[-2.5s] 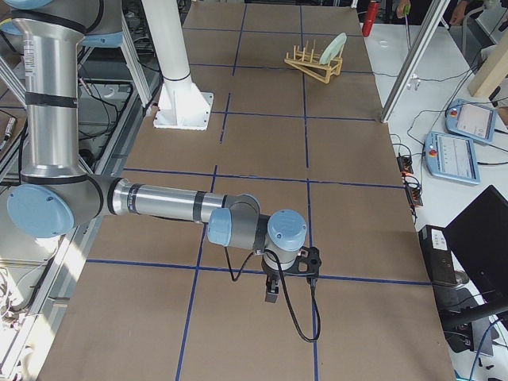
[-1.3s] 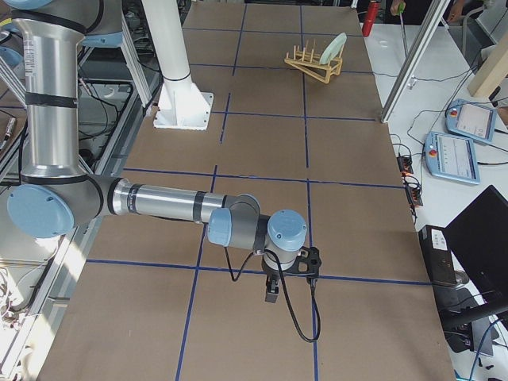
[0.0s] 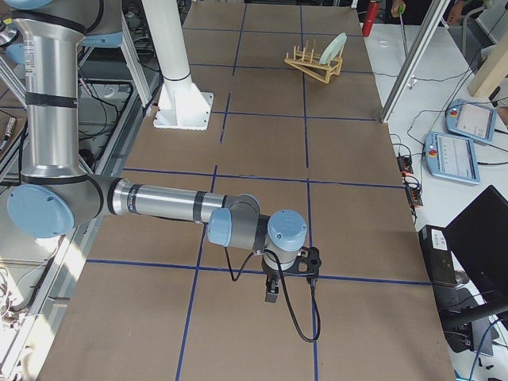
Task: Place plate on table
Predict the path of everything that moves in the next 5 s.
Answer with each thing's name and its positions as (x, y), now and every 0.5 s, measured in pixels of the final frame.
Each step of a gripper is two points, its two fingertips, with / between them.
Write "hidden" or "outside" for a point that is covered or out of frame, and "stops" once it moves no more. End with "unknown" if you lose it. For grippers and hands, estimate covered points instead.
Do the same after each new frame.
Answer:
pale green plate: (333, 49) (333, 49) (333, 49) (333, 49) (333, 49) (333, 49) (333, 49) (333, 49) (335, 47) (338, 39) (339, 29)
robot's left gripper: (322, 6)/outside (322, 25)/(330, 16) (323, 43)/(331, 35) (326, 48)/(334, 41) (330, 47)/(336, 42) (333, 44)/(338, 40) (335, 44)/(340, 40) (336, 44)/(340, 41) (339, 41)/(339, 41) (343, 31)/(343, 31) (345, 20)/(345, 20)

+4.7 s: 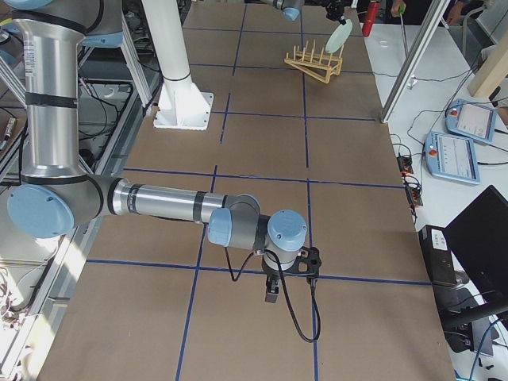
pale green plate: (339, 36) (340, 25) (336, 18) (331, 12) (314, 35) (295, 62) (290, 71) (287, 79) (284, 87) stops
robot's left gripper: (344, 29)/(344, 29) (346, 15)/(346, 15) (345, 5)/(345, 5) outside (318, 26)/(318, 26) (294, 67)/(294, 67) (283, 83)/(283, 83) (276, 88)/(276, 89) (278, 83)/(272, 93) (284, 71)/(277, 83) (307, 42)/(301, 51)

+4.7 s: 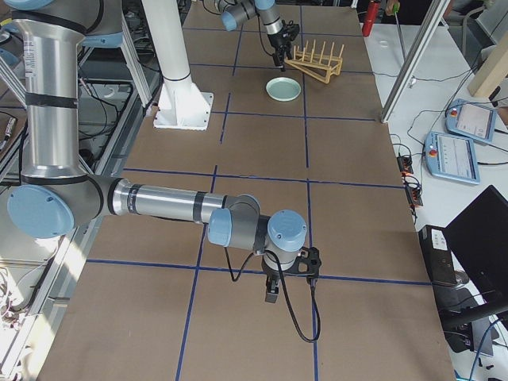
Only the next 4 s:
robot's left gripper: (290, 63)/(284, 74) (314, 30)/(306, 40) (313, 3)/(306, 12) outside/(294, 4) outside/(285, 2) outside stops

